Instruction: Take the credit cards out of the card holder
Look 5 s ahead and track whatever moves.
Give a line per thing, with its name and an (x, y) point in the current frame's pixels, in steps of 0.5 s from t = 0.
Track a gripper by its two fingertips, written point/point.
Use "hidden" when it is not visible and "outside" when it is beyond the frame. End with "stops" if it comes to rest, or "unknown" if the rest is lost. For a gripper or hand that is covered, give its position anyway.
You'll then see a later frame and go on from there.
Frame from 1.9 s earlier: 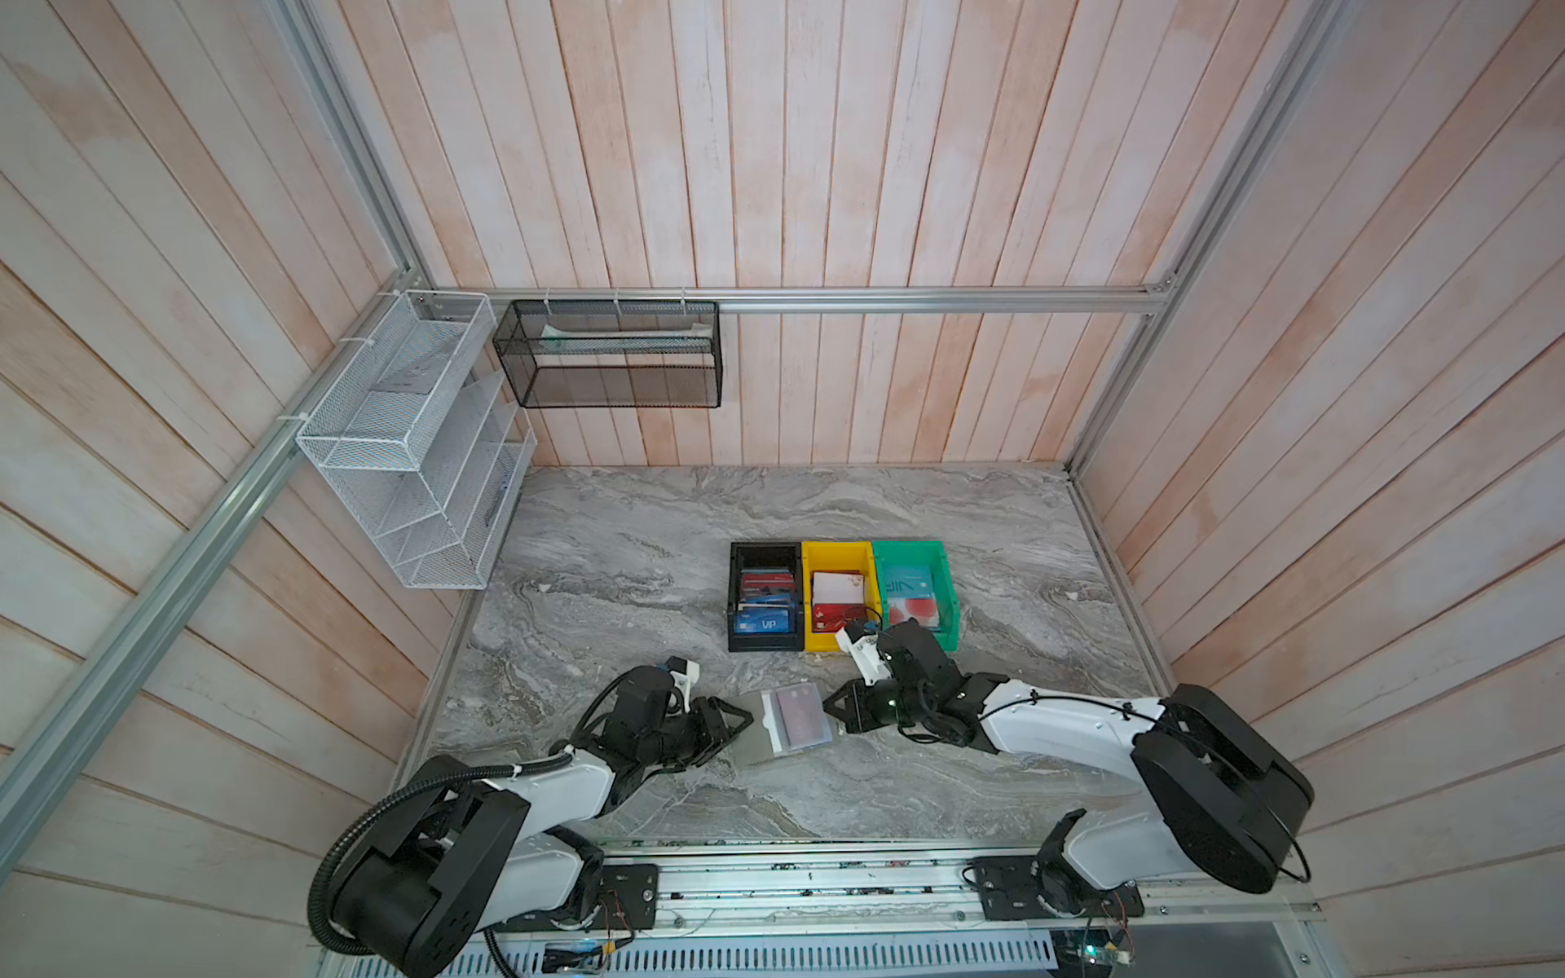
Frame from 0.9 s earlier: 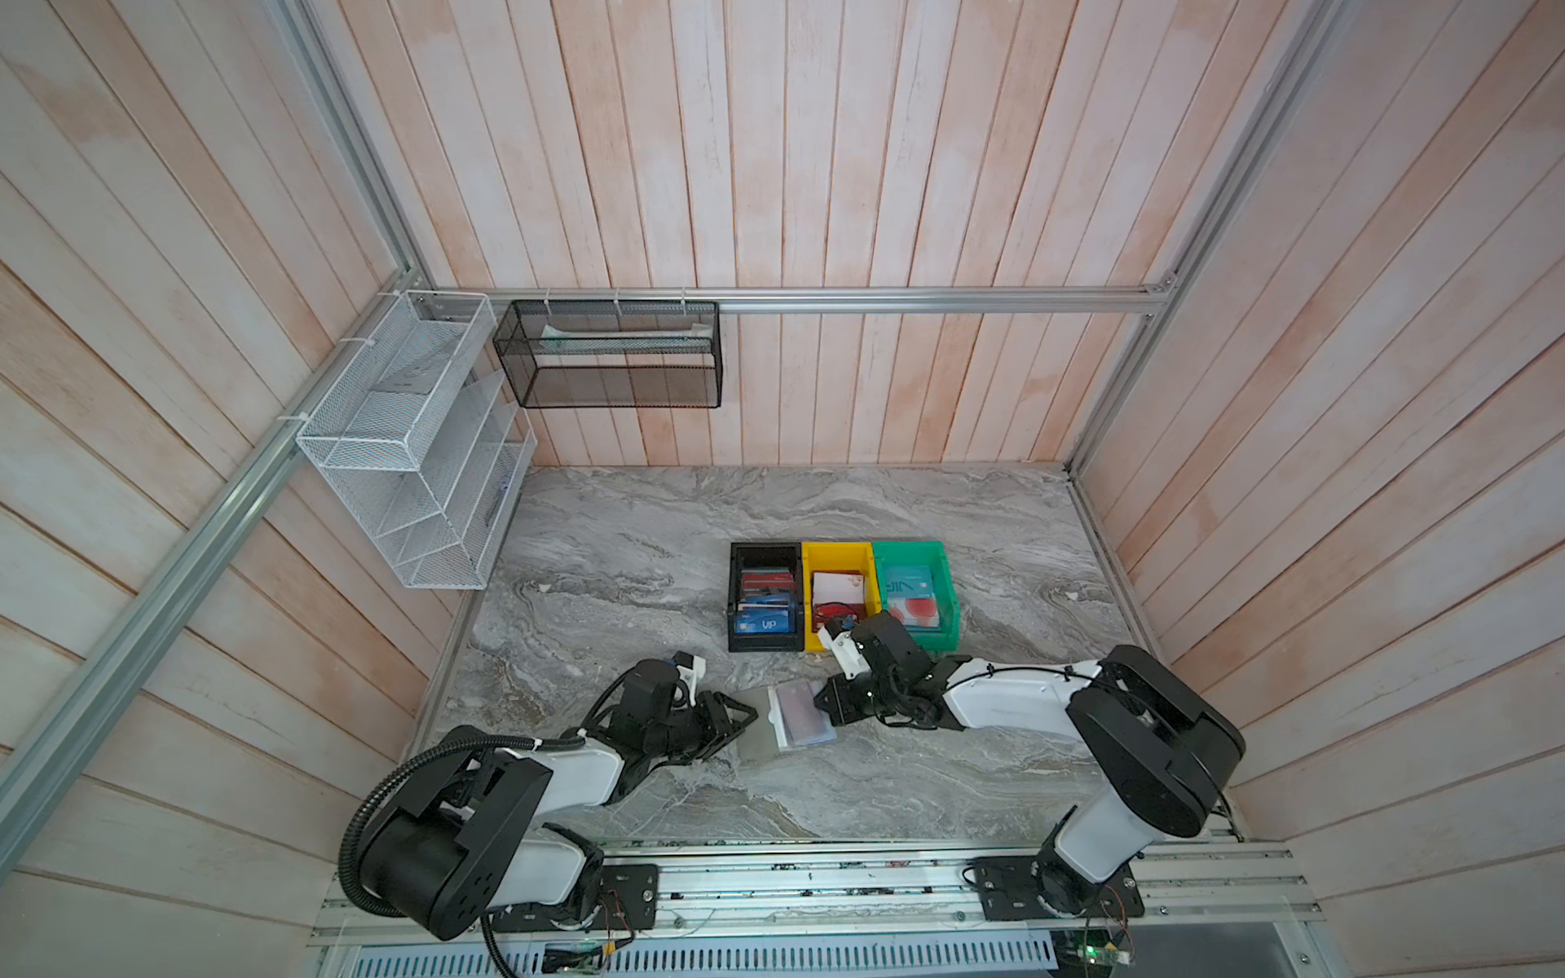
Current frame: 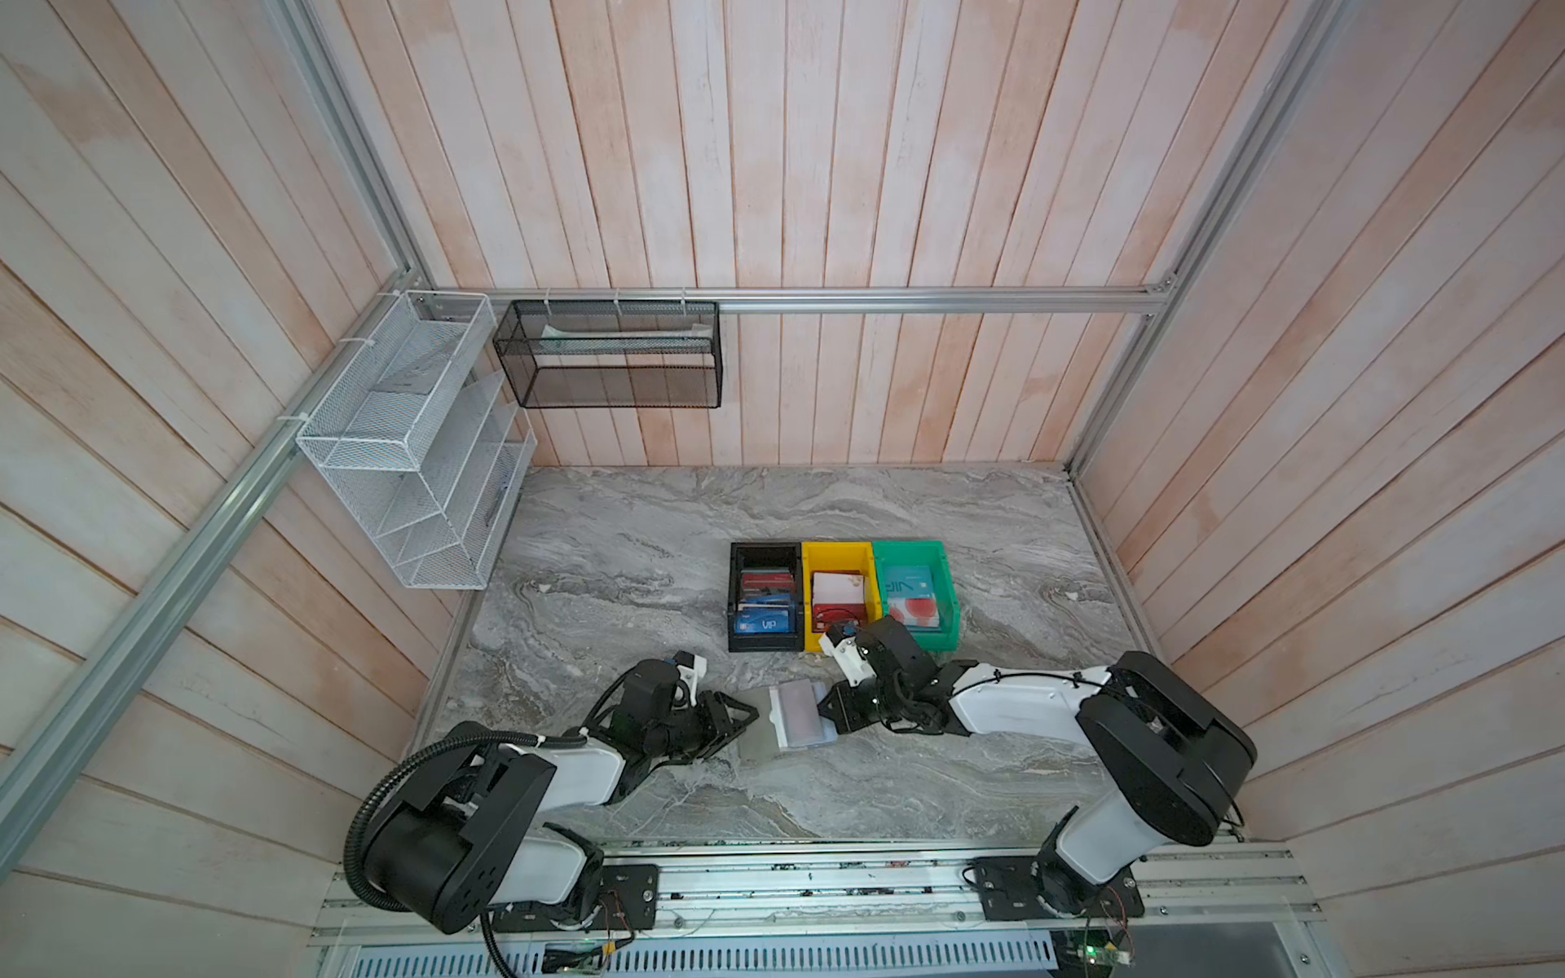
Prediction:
robot's left gripper: (745, 725)/(757, 715) (745, 726)/(757, 715) (724, 721)/(739, 709) (751, 731)/(761, 723) (770, 723)/(775, 719) (774, 723)/(778, 720) (778, 721)/(780, 720) (780, 720)/(780, 720) (768, 722)/(768, 722) stops

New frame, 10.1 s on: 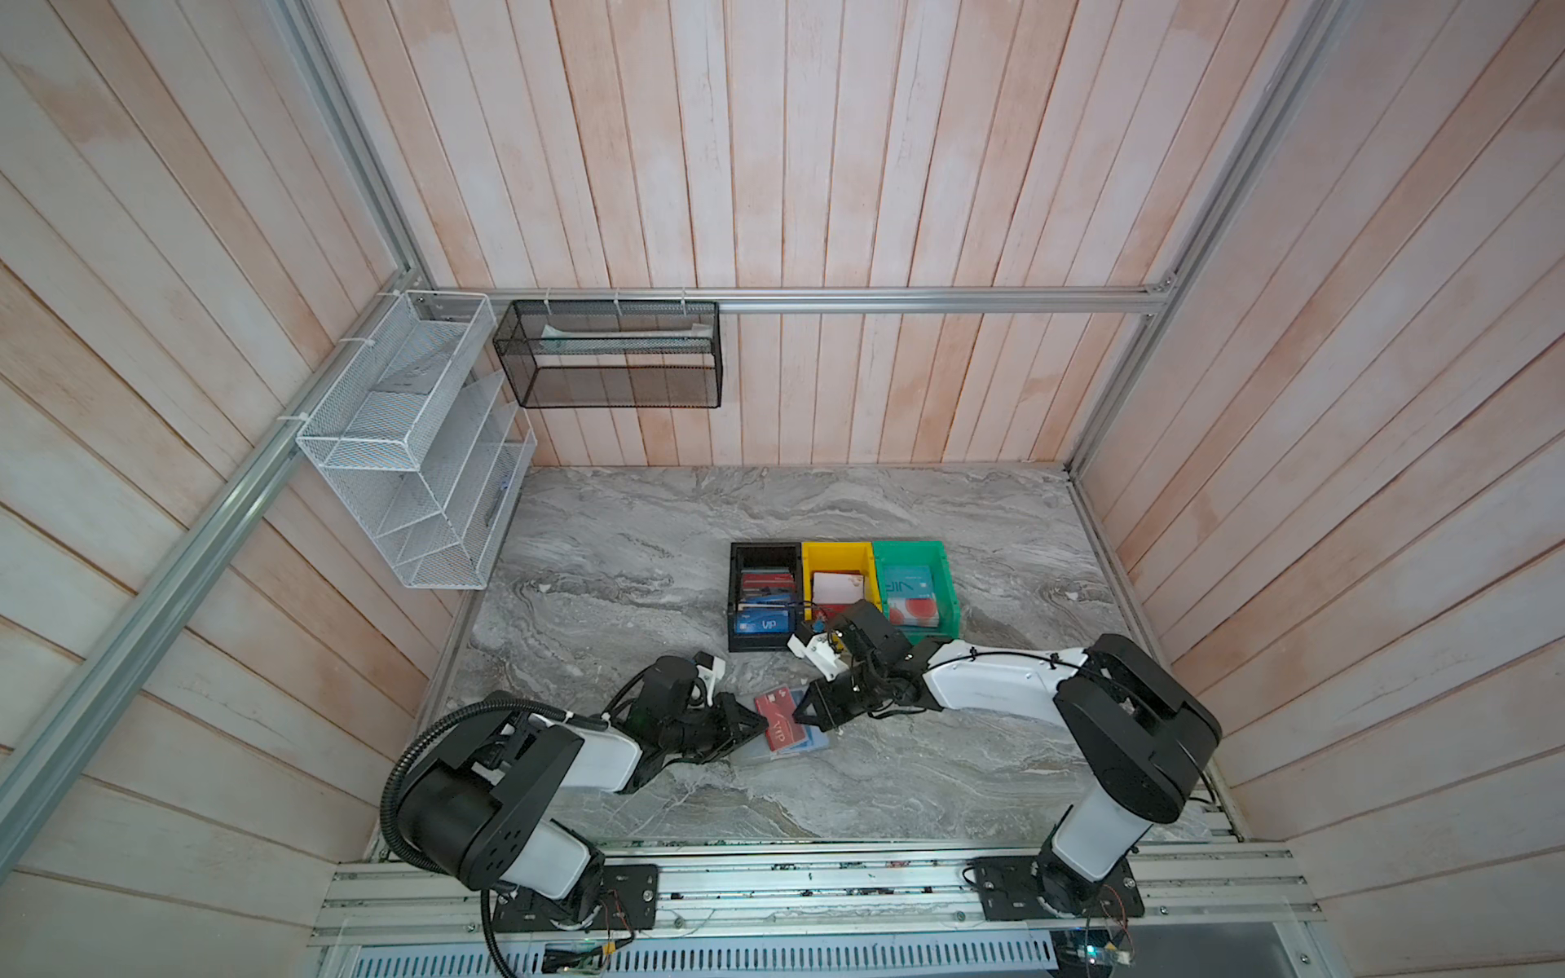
red credit card: (780, 719) (780, 719) (778, 719) (780, 719) (780, 719) (777, 719) (761, 721) (751, 720) (751, 712) (764, 705) (775, 683)
robot's left gripper: (764, 727)/(767, 724) (764, 727)/(767, 725) (760, 732)/(763, 730) (763, 729)/(765, 728) (764, 729)/(764, 729) (762, 729)/(762, 729) (745, 729)/(745, 729) (736, 723)/(736, 723) (734, 721)/(735, 721) (748, 714)/(748, 713) (751, 710)/(751, 709)

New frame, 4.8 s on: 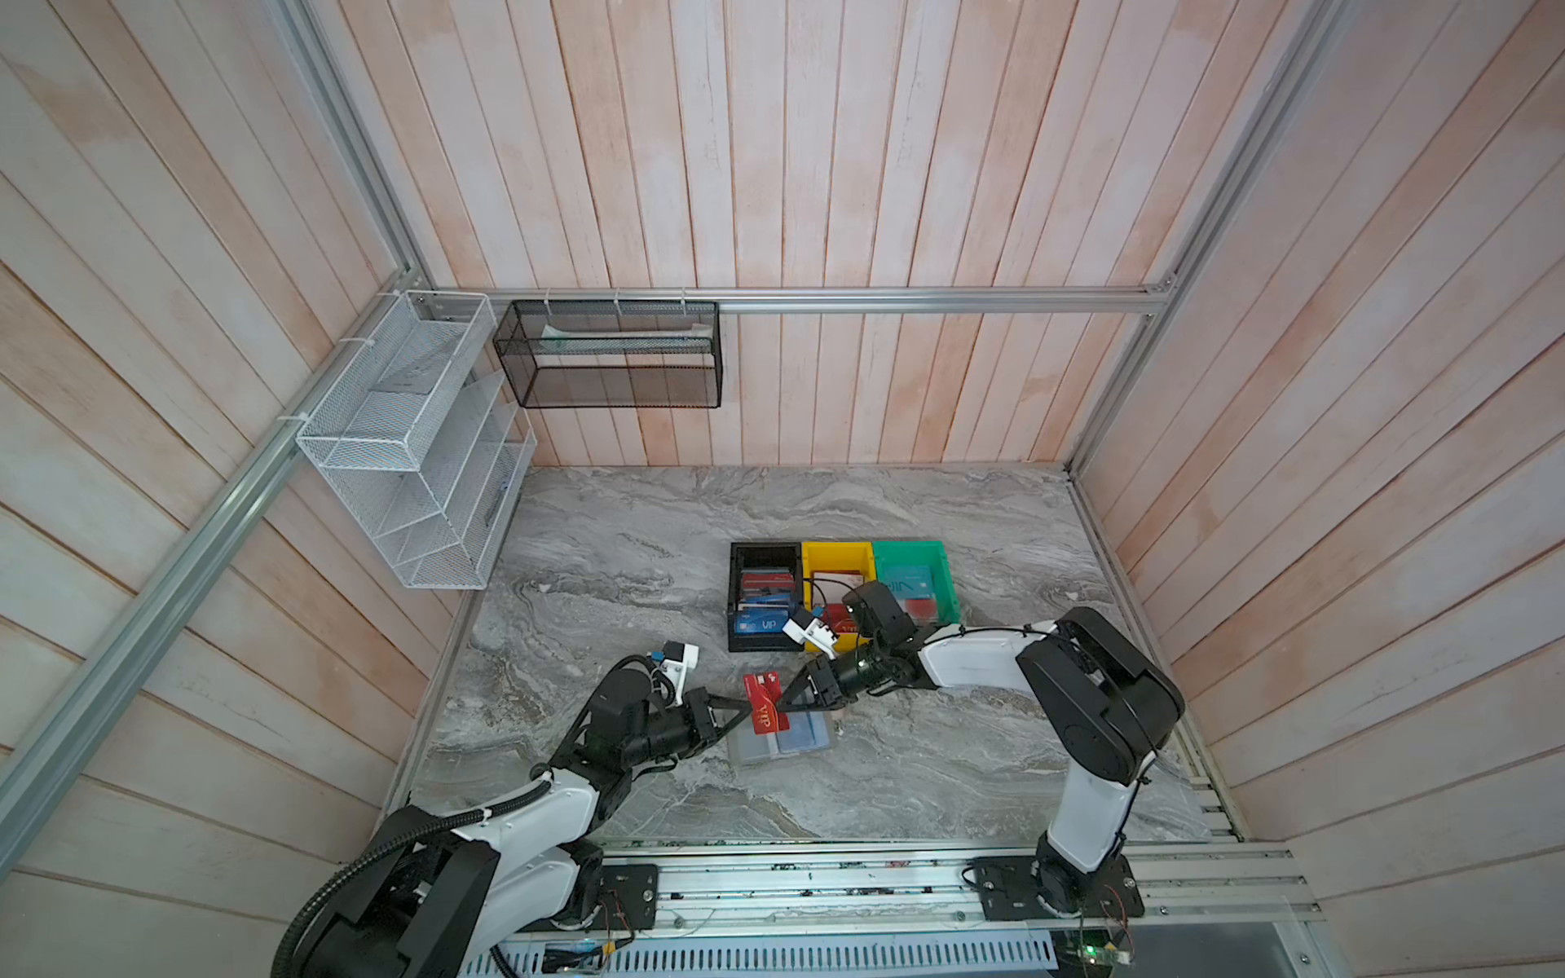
red credit card: (765, 702) (790, 654) (814, 606) (839, 567) (838, 581) (835, 606) (834, 619) stops
robot's right gripper: (777, 707)/(783, 708) (775, 705)/(775, 705) (818, 629)/(818, 629) (844, 562)/(844, 562) (847, 580)/(847, 580) (856, 617)/(856, 617) (852, 626)/(852, 626) (848, 615)/(850, 605) (823, 565)/(828, 556) (817, 696)/(817, 696) (810, 714)/(810, 714)

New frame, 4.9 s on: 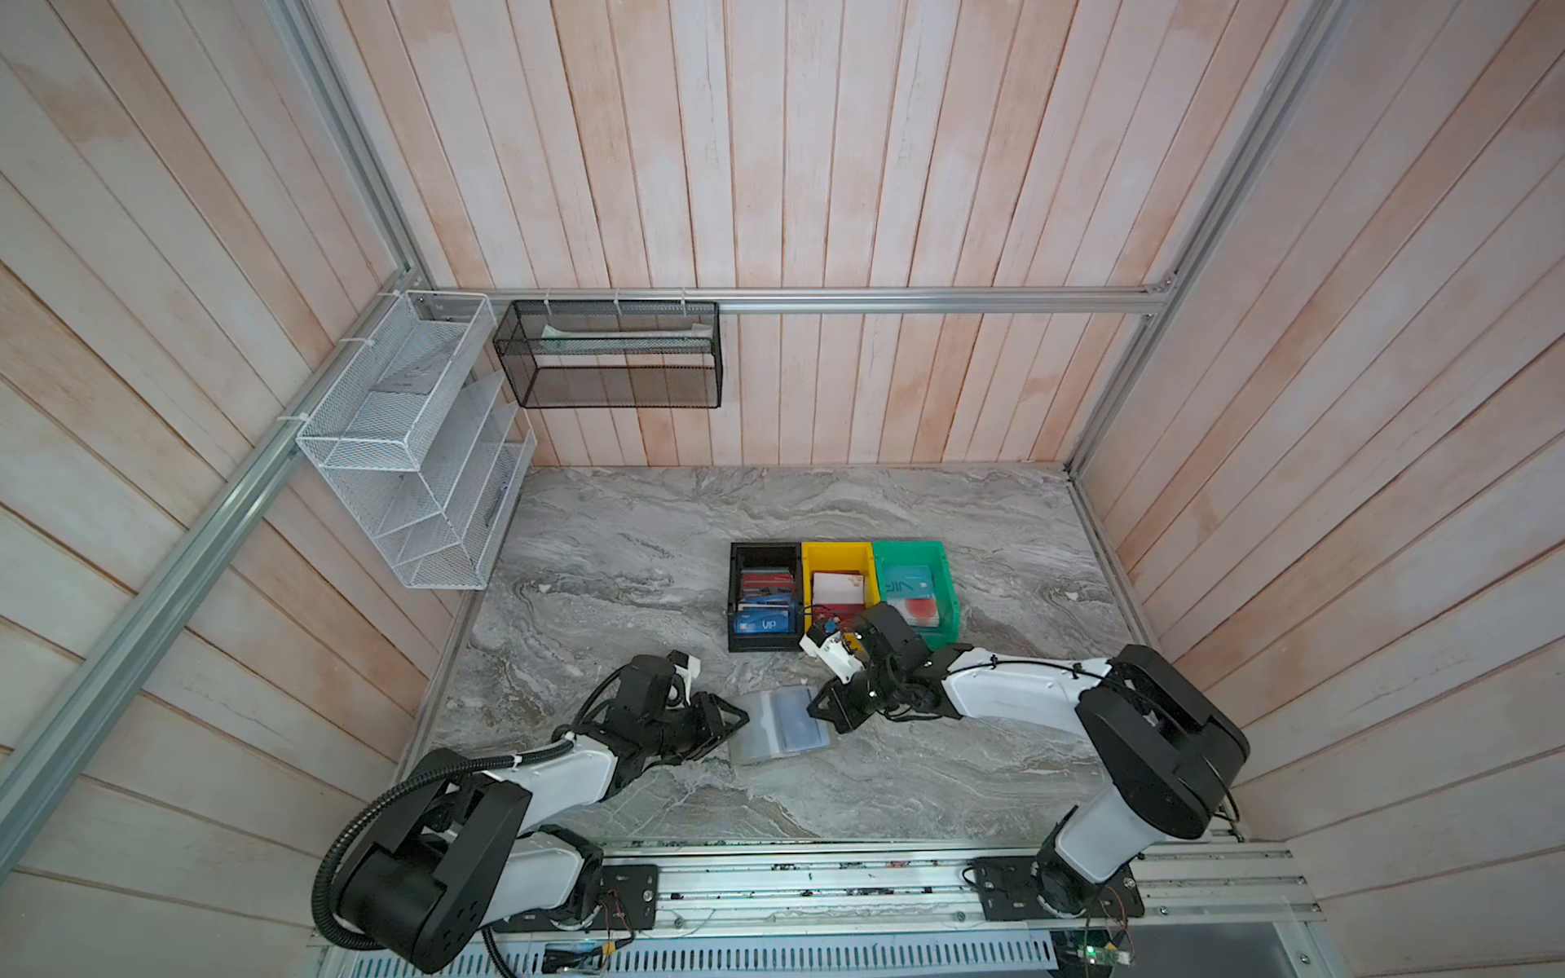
robot's left gripper: (735, 728)/(747, 719) (736, 728)/(749, 718) (737, 727)/(750, 718) (738, 699)/(751, 691) (759, 708)/(770, 699) (761, 697)/(772, 689) (762, 720)/(773, 712) stops

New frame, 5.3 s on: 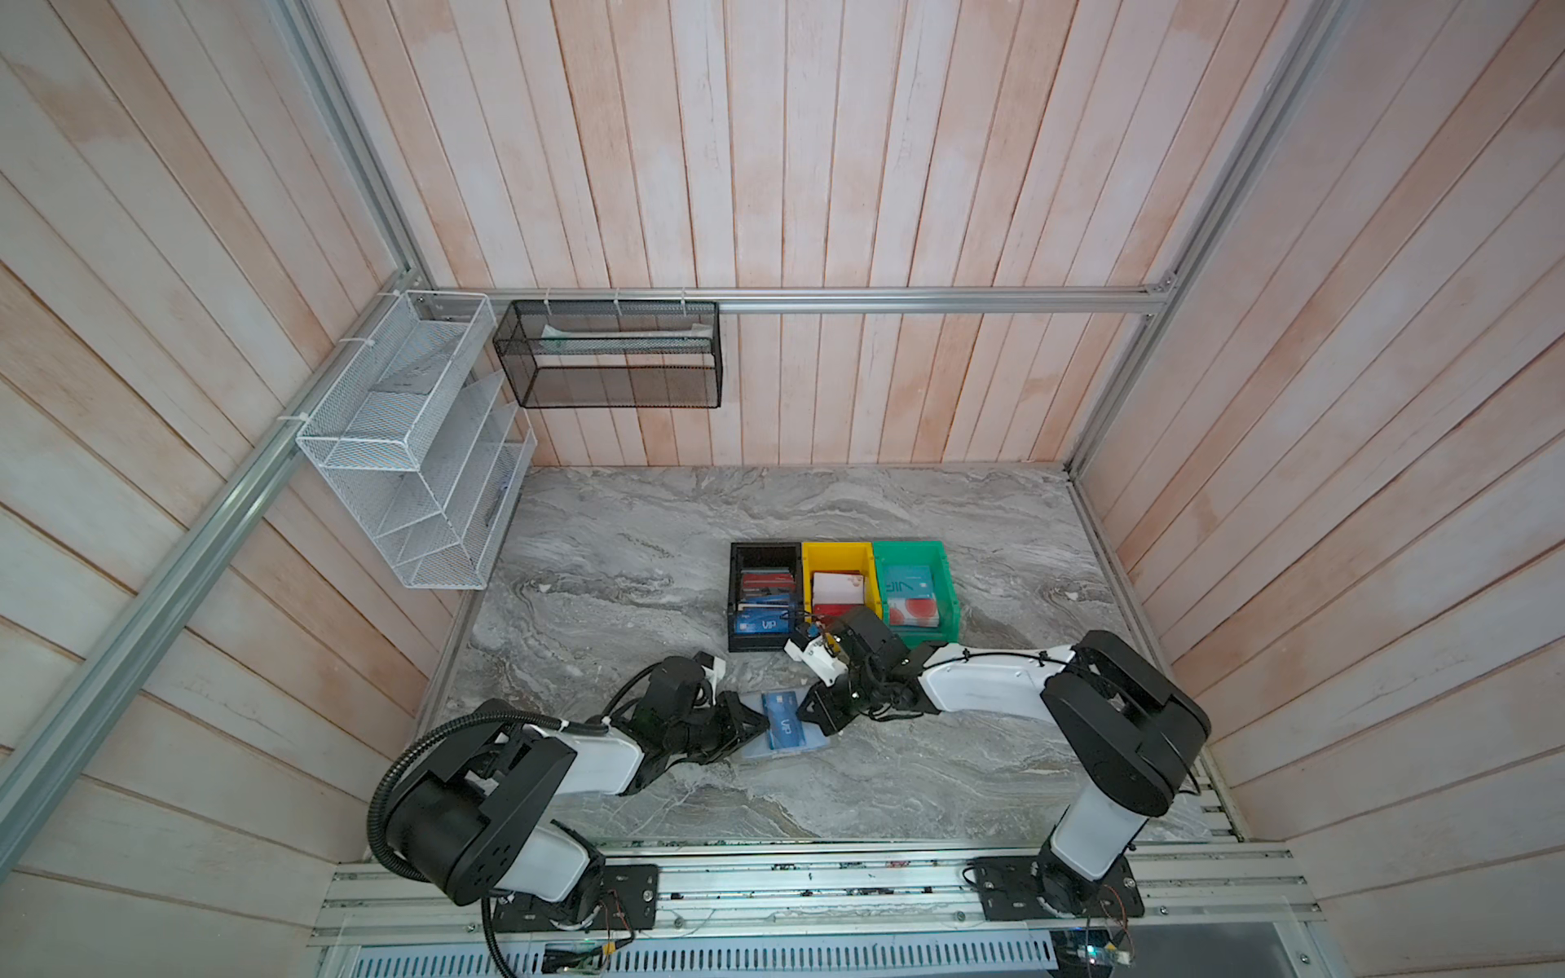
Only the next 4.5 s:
blue credit card: (782, 719) (782, 719) (780, 719) (756, 715) (743, 694) (756, 666) stops
robot's left gripper: (766, 725)/(769, 723) (769, 723)/(770, 723) (767, 722)/(767, 722) (743, 724)/(743, 724) (731, 699)/(732, 699) (742, 668)/(742, 668) stops
robot's right gripper: (799, 716)/(799, 716) (799, 717)/(799, 716) (800, 716)/(800, 716) (802, 717)/(802, 717) (801, 700)/(804, 698) (788, 674)/(795, 671) (779, 670)/(784, 668) stops

